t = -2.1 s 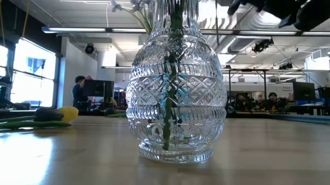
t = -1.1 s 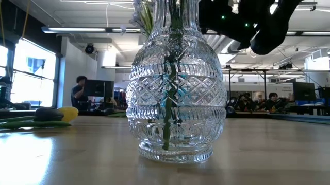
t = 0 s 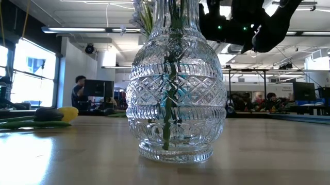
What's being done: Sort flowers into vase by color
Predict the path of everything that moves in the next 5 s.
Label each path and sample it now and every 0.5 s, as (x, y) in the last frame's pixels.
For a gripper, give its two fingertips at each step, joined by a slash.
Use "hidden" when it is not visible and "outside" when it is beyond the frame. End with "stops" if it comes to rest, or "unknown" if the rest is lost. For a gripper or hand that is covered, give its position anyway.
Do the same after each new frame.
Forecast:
yellow tulip: (51, 119) (51, 119) (51, 119) (51, 119) (51, 119) (51, 119) (51, 119) (53, 120) (52, 120) (52, 120) (58, 120)
robot's left gripper: outside outside outside (76, 27)/(75, 18) (7, 57)/(3, 48) outside outside outside outside outside outside
robot's right gripper: (171, 23)/(172, 24) (176, 39)/(179, 44) (199, 40)/(201, 47) (219, 85)/(223, 92) (221, 83)/(224, 92) stops

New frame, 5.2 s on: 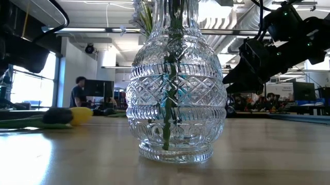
black tulip: (43, 119) (87, 71) (96, 25) hidden hidden hidden hidden hidden hidden hidden hidden
yellow tulip: (60, 120) (68, 120) stops
robot's left gripper: outside (53, 74)/(53, 74) outside outside outside outside outside outside outside outside outside
robot's right gripper: (222, 83)/(224, 91) (221, 64)/(220, 75) outside/(213, 15) outside outside outside outside outside outside outside outside

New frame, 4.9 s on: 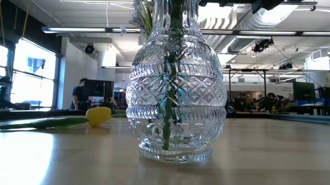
clear cut-glass vase: (176, 86) (176, 86) (176, 86) (176, 86) (175, 86) (170, 87) (165, 87) (159, 88) stops
black tulip: hidden hidden (176, 15) (170, 57) (168, 65) (163, 66) (157, 65) (151, 64) stops
robot's left gripper: outside outside outside outside outside outside outside outside outside (118, 2)/outside (20, 89)/(14, 84)
robot's right gripper: outside outside outside outside outside outside outside outside outside (225, 7)/(216, 23) (223, 17)/(217, 31)

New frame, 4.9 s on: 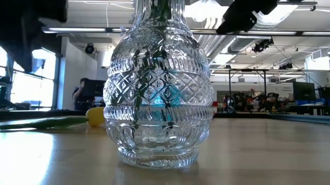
robot's left gripper: (33, 71)/(28, 62) (23, 128)/(19, 130) (70, 103)/(70, 103) outside (168, 9)/(168, 9) (170, 15)/(170, 15) (144, 25)/(147, 23) (136, 29)/(138, 27) stops
robot's right gripper: (224, 20)/(218, 33) (227, 11)/(219, 26) (224, 17)/(213, 28) (218, 15)/(211, 29) outside outside outside outside outside outside outside

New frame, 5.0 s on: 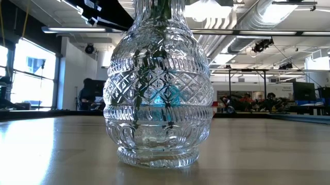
robot's left gripper: (135, 29)/(138, 28) (136, 29)/(139, 27) (136, 29)/(138, 27) (134, 31)/(137, 30) (96, 55)/(99, 54) (93, 72)/(97, 72) (92, 85)/(97, 87) (80, 104)/(88, 107) (100, 106)/(110, 103) (105, 115)/(114, 112) (109, 111)/(119, 108)
robot's right gripper: outside outside outside outside (201, 58)/(204, 61) (218, 95)/(226, 99) (216, 106)/(223, 110) (215, 109)/(222, 111) (215, 108)/(223, 109) stops

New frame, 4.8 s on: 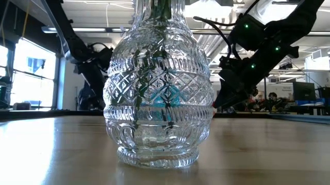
dark tulip with green leaves: hidden hidden (107, 112) (105, 112) (102, 113) (100, 113) (100, 113) (100, 113) (91, 113) (73, 113) (70, 113)
robot's left gripper: (111, 112)/(120, 108) (107, 116)/(117, 113) (88, 105)/(99, 104) (121, 106)/(131, 102) (118, 116)/(129, 115) (104, 93)/(115, 93) (126, 109)/(134, 111) (132, 113)/(138, 114) (129, 118)/(131, 118) (95, 115)/(95, 115) (89, 113)/(89, 113)

